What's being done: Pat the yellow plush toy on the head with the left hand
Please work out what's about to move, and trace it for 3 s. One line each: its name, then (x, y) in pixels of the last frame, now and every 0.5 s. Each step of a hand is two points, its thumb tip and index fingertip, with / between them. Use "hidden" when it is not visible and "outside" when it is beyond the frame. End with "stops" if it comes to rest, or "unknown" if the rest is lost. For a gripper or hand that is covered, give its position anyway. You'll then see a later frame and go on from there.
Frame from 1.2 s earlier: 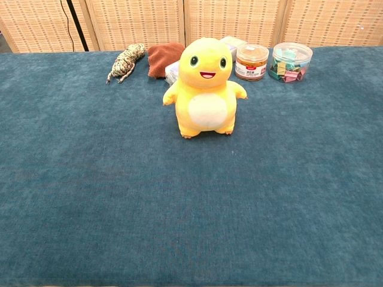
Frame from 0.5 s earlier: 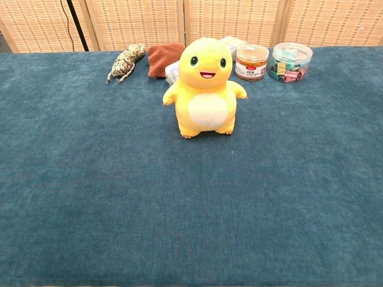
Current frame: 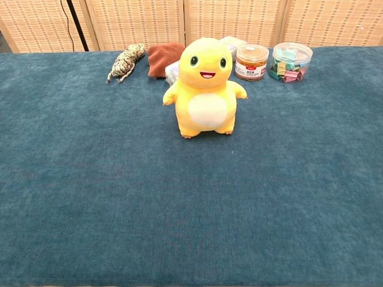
five-fingered robot hand: outside (103, 2)/(90, 0) (215, 21)/(202, 4) (249, 60)/(235, 23) (254, 76)/(241, 41) (252, 81)/(240, 47) outside

